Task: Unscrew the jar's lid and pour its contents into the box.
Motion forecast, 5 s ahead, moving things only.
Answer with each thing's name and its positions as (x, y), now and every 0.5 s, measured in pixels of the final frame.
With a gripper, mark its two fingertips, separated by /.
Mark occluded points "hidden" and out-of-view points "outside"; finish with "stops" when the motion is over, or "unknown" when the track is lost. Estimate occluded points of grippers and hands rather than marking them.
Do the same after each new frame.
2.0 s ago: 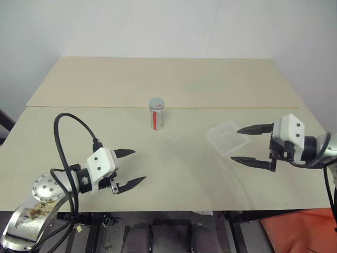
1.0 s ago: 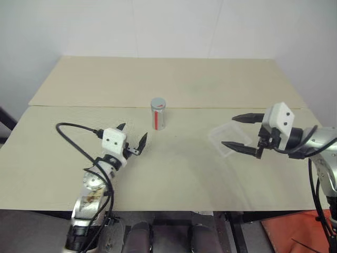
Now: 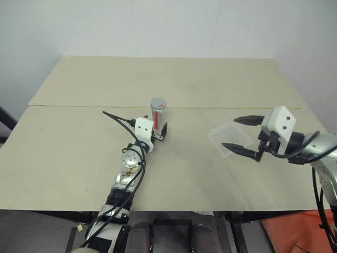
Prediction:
silver jar with red stripe: (158, 116) (158, 116) (159, 116) (156, 111) (165, 122) (170, 129) (170, 128) (171, 132) (180, 141) (182, 143) (181, 140)
grey lid with red mark: (157, 103) (157, 103) (158, 103) (156, 99) (166, 109) (172, 115) (172, 115) (173, 120) (182, 129) (183, 132) (182, 129)
left gripper: (148, 115)/(167, 122) (151, 112)/(169, 117) (152, 110)/(168, 115) (150, 106)/(164, 108) (160, 117)/(174, 123) (165, 123)/(179, 132) (165, 122)/(179, 131) (167, 127)/(181, 136) (176, 133)/(191, 145) stops
right gripper: (233, 120)/(221, 143) (238, 120)/(225, 143) (241, 120)/(227, 143) (239, 113)/(224, 135) (198, 106)/(179, 123) (181, 104)/(163, 118) (176, 105)/(160, 116) (175, 110)/(162, 123) (177, 118)/(175, 137) (174, 123)/(180, 142) (177, 116)/(179, 144)

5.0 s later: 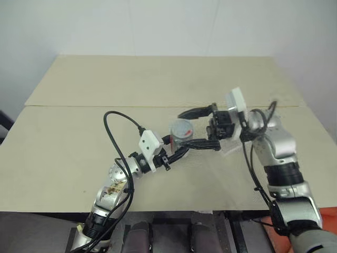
silver jar with red stripe: (181, 140) (180, 138) (177, 136) (176, 136) (178, 137) (177, 137) (177, 137) (177, 136) (178, 135) (179, 133) (179, 131)
grey lid with red mark: (182, 129) (181, 126) (178, 124) (178, 124) (181, 126) (178, 127) (175, 127) (178, 126) (181, 125) (181, 122) (180, 119)
left gripper: (176, 134)/(190, 145) (175, 131)/(189, 141) (172, 130)/(186, 139) (171, 130)/(185, 140) (173, 131)/(187, 141) (172, 130)/(188, 141) (172, 129)/(188, 140) (172, 129)/(188, 140) (173, 129)/(187, 139) (174, 128)/(188, 138) (172, 126)/(187, 136)
right gripper: (177, 116)/(179, 144) (187, 101)/(172, 124) (180, 109)/(162, 128) (177, 113)/(163, 128) (178, 115)/(166, 131) (170, 118)/(169, 135) (163, 121)/(171, 139) (166, 118)/(173, 137) (169, 115)/(175, 136) (171, 106)/(171, 132) (172, 100)/(164, 125)

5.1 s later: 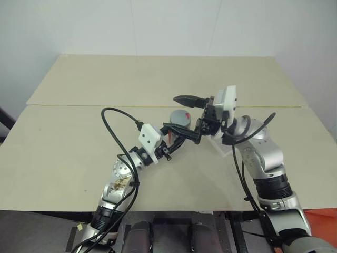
right gripper: (173, 99)/(163, 124) (174, 98)/(163, 122) (184, 102)/(173, 125) (188, 103)/(176, 127) (173, 97)/(161, 122) (176, 99)/(164, 122) (187, 101)/(175, 125) (192, 103)/(180, 127) (191, 105)/(180, 130) (180, 104)/(170, 131) (179, 99)/(167, 123)

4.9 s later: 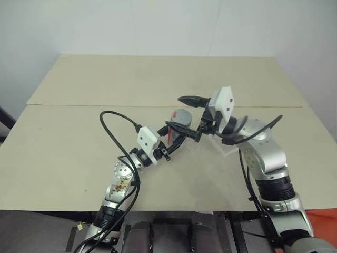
silver jar with red stripe: (179, 130) (179, 130) (179, 130) (179, 130) (179, 130) (180, 129) (182, 132) (183, 133) (184, 125) (185, 124) (193, 118)
grey lid with red mark: (181, 118) (181, 118) (181, 119) (181, 119) (181, 118) (183, 116) (188, 112) (213, 107) (261, 134) (260, 157) (259, 160)
left gripper: (173, 125)/(186, 134) (173, 125)/(186, 134) (173, 125)/(186, 134) (173, 125)/(186, 134) (173, 125)/(187, 133) (173, 124)/(188, 133) (176, 127)/(191, 137) (177, 127)/(191, 137) (179, 117)/(192, 128) (181, 116)/(193, 127) (190, 111)/(198, 123)
right gripper: (177, 99)/(165, 122) (185, 103)/(173, 125) (183, 108)/(172, 132) (182, 106)/(172, 127) (181, 108)/(173, 124) (182, 107)/(175, 121) (186, 102)/(180, 120) (213, 99)/(204, 113) (263, 128)/(249, 135) (265, 147)/(249, 154) (270, 148)/(250, 153)

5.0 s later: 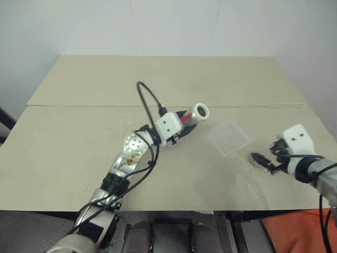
silver jar with red stripe: (193, 118) (204, 118) (222, 113) (228, 111) (230, 113) (218, 112) (233, 117) (236, 108) (215, 90) (189, 97) (180, 107)
left gripper: (190, 111)/(198, 123) (206, 109)/(207, 122) (231, 111)/(222, 113) (239, 110)/(229, 111) (231, 105)/(229, 118) (217, 104)/(220, 118) (242, 115)/(234, 117) (247, 105)/(238, 107) (213, 86)/(218, 95) (183, 95)/(196, 100) (174, 104)/(187, 108)
right gripper: (270, 148)/(250, 153) (267, 136)/(247, 152) (270, 135)/(248, 151) (271, 135)/(247, 150) (269, 138)/(245, 151) (267, 137)/(244, 151) (266, 139)/(243, 153) (268, 141)/(244, 154) (269, 135)/(246, 148) (260, 133)/(238, 146) (258, 132)/(236, 146)

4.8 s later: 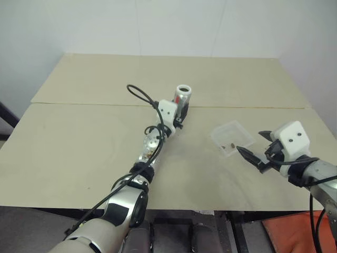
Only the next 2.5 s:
silver jar with red stripe: (182, 102) (178, 116) (176, 121) stops
left gripper: (175, 100)/(189, 103) (172, 112)/(186, 115) (171, 118)/(188, 123) (154, 120)/(175, 129) (132, 133)/(150, 150) (123, 146)/(136, 170)
right gripper: (258, 132)/(236, 146) (257, 133)/(235, 147) (257, 133)/(235, 147) (257, 133)/(236, 147) (261, 132)/(245, 151) (266, 133)/(255, 157)

